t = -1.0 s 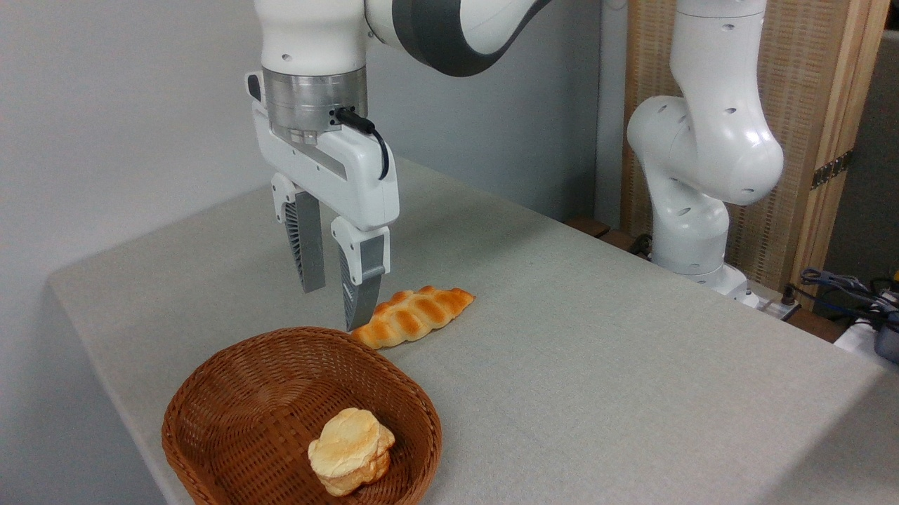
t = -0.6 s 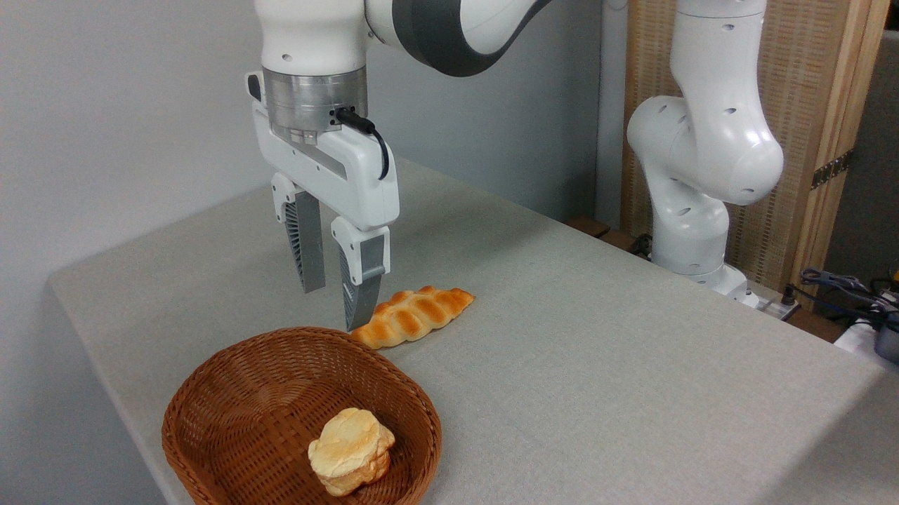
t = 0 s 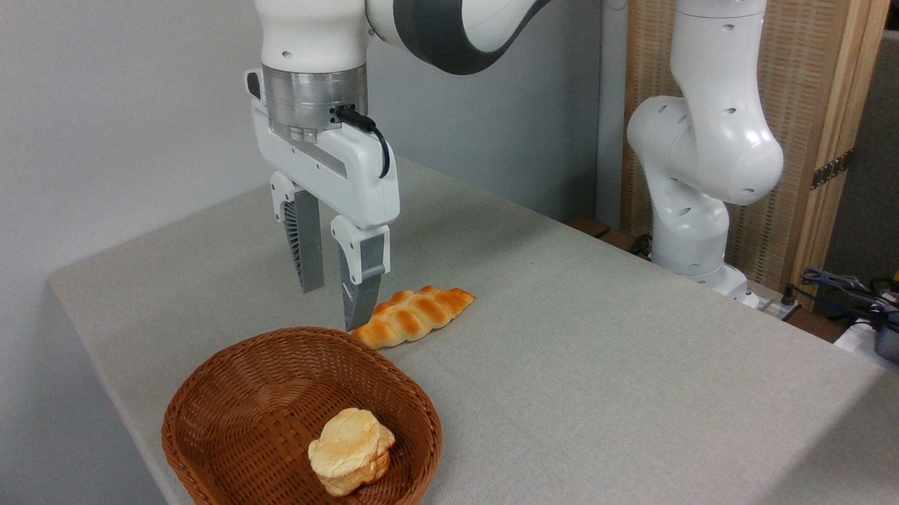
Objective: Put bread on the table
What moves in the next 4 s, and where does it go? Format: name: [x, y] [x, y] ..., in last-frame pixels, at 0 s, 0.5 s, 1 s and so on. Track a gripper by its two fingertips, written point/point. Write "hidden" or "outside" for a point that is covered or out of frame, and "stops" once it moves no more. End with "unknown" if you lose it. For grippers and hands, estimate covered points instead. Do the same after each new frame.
round layered bread roll: [351, 450] [351, 450] [350, 452] [344, 447] [338, 443] [339, 423] [360, 331] [424, 323] [433, 332]
robot gripper: [312, 290]/[355, 328] [315, 376]/[362, 417] [333, 426]/[381, 469] [327, 433]/[370, 473] [322, 438]/[358, 474] [326, 422]/[352, 444] [347, 327]/[375, 351] [413, 317]/[440, 341] [424, 332]/[448, 353]

